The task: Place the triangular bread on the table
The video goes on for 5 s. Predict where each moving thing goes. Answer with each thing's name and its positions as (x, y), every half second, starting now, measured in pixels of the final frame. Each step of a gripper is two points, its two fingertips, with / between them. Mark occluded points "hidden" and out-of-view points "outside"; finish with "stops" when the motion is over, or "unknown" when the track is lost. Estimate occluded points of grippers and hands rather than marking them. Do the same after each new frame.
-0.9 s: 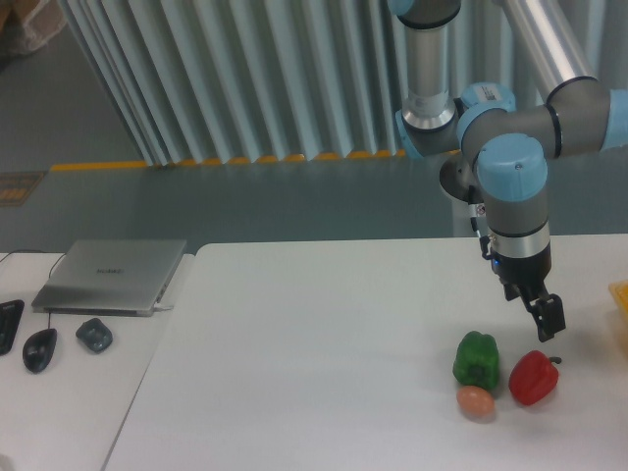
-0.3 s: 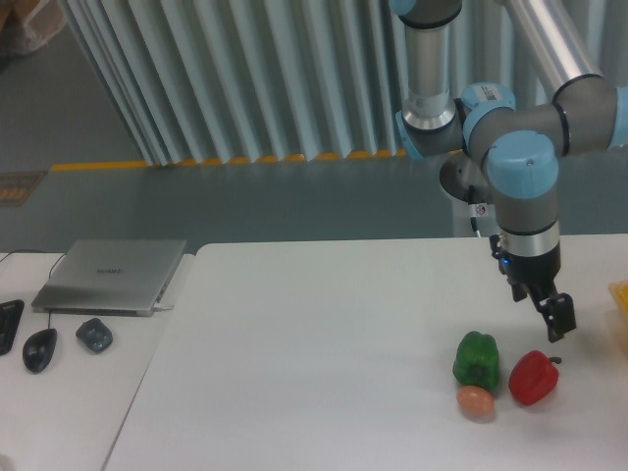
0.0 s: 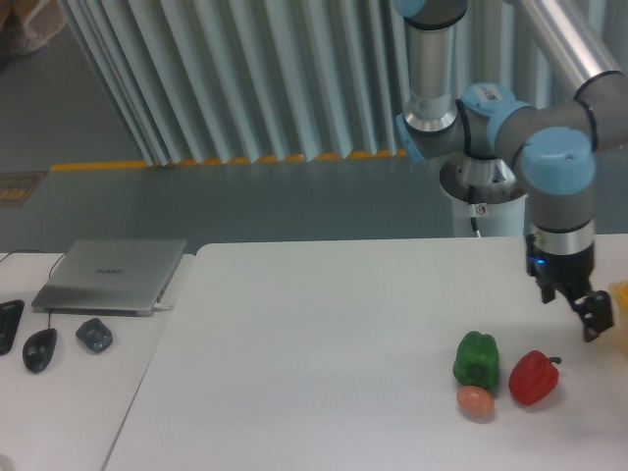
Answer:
triangular orange bread: hidden hidden hidden hidden hidden hidden hidden hidden hidden (624, 309) (579, 308)
gripper: (585, 340)/(546, 304) outside/(598, 305) outside outside outside outside outside outside outside outside (582, 302)/(578, 298)

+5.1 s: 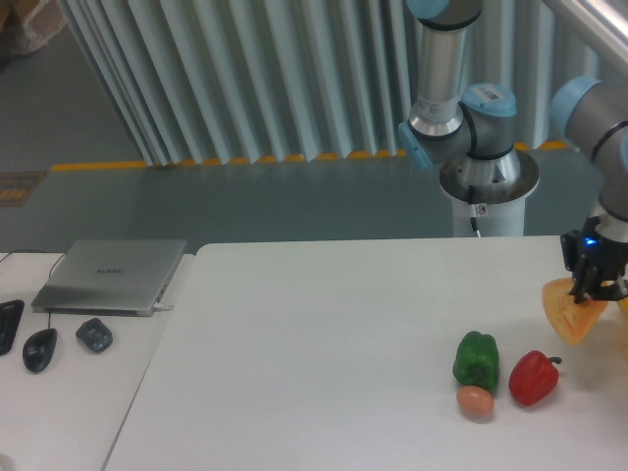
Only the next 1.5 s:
triangular orange bread: (573, 308) (543, 312) (526, 318) (526, 318)
gripper: (579, 302)/(575, 297) (549, 303)/(545, 297) (540, 313)/(534, 305) (561, 332)/(529, 292)

